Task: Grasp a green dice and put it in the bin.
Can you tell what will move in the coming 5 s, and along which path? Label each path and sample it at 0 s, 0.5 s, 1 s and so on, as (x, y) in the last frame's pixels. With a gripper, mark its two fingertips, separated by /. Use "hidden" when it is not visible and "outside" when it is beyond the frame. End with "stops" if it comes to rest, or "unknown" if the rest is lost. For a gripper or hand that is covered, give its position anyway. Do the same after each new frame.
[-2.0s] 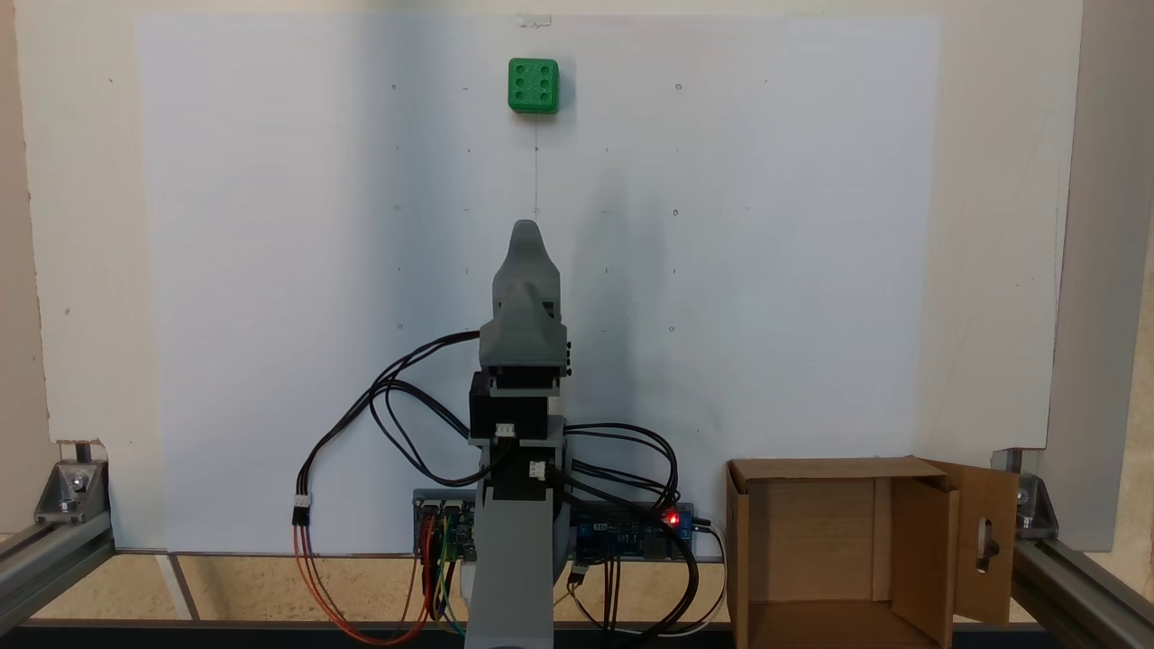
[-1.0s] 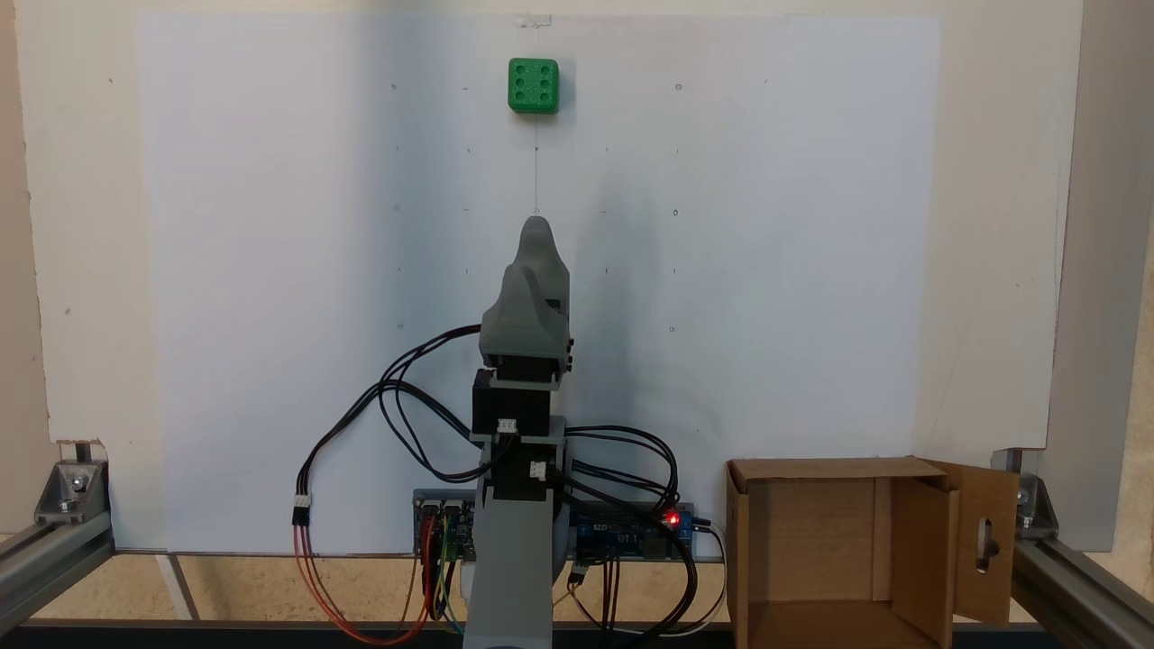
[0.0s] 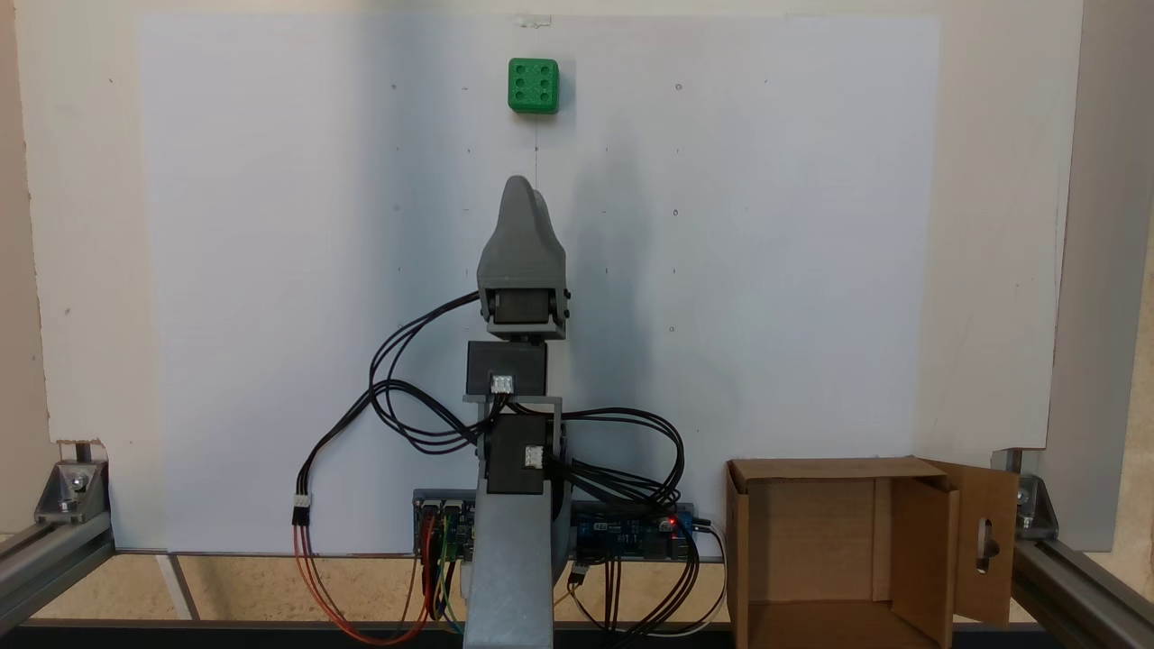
gripper: (498, 200)/(516, 191) (500, 142)/(516, 183) (501, 113)/(511, 181) outside/(511, 72) outside/(481, 49) outside/(489, 42) outside/(512, 44) outside/(522, 45) outside/(524, 43) outside/(526, 47) outside/(527, 50)

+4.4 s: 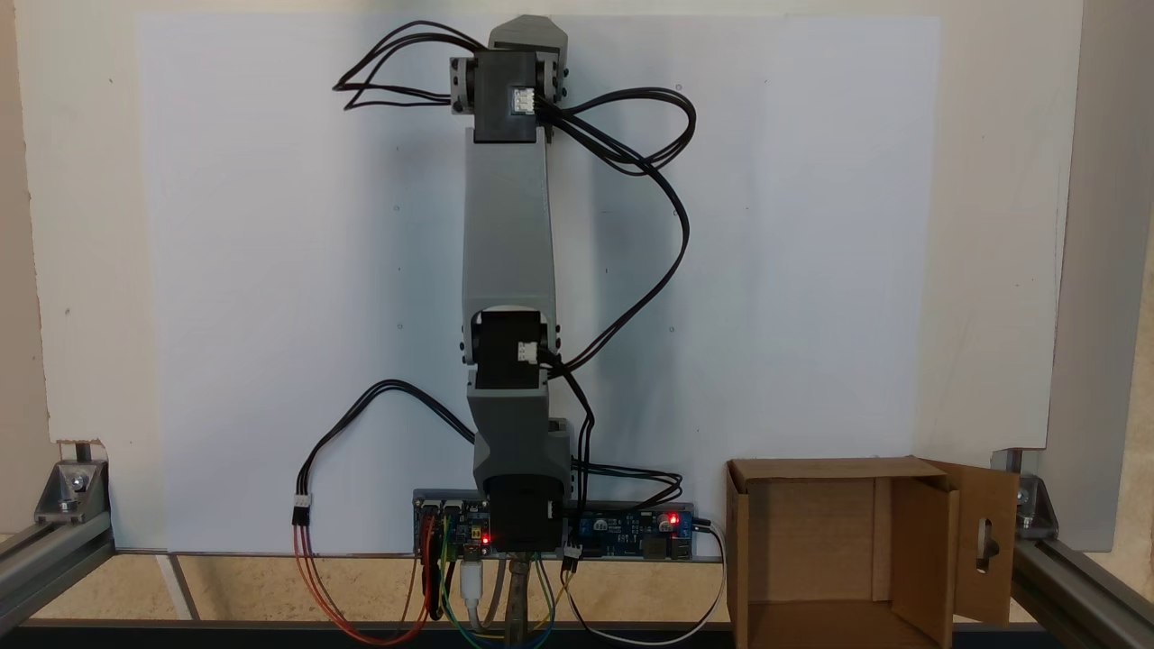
green dice: hidden hidden hidden hidden hidden hidden hidden hidden (860, 562) (846, 559) (835, 533)
gripper: outside/(526, 45) outside/(527, 50) outside/(532, 47) outside/(535, 47) (539, 9)/(537, 46) (517, 23)/(515, 63) (539, 50)/(534, 94) (849, 284)/(819, 311) (1002, 576)/(962, 578) (931, 577)/(894, 578) (958, 576)/(892, 580)

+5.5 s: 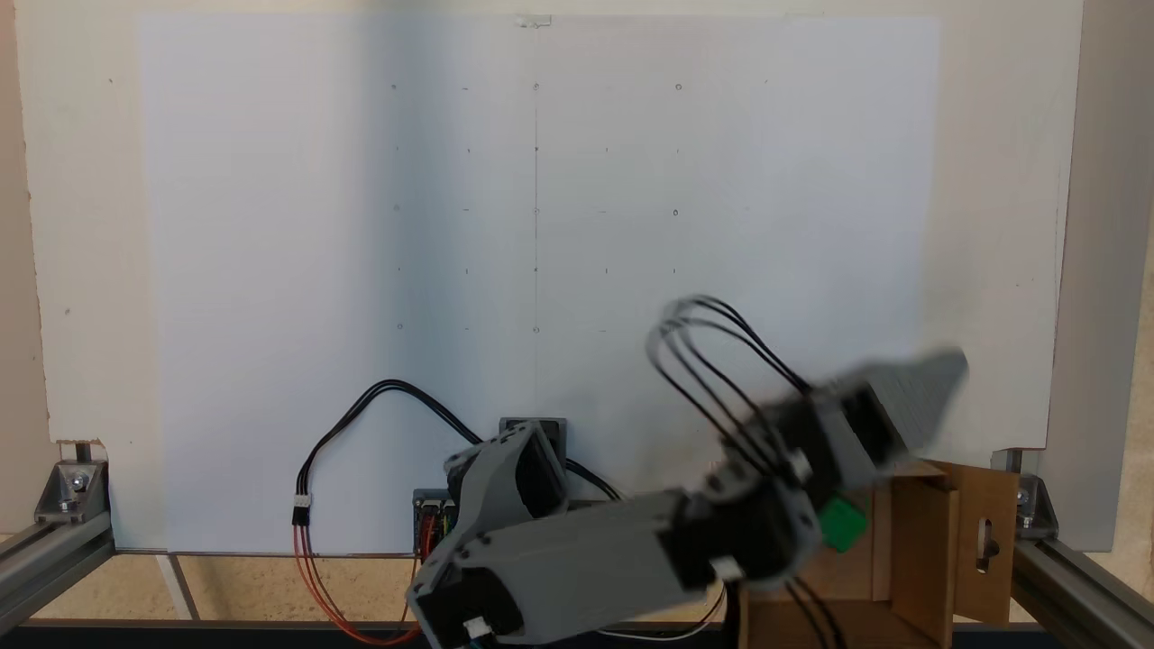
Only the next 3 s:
gripper: (1037, 339)/(957, 357) (515, 45)/(526, 106) (501, 135)/(514, 169) (502, 186)/(514, 203) (506, 256)/(517, 228) (502, 352)/(513, 286) (501, 356)/(513, 289)

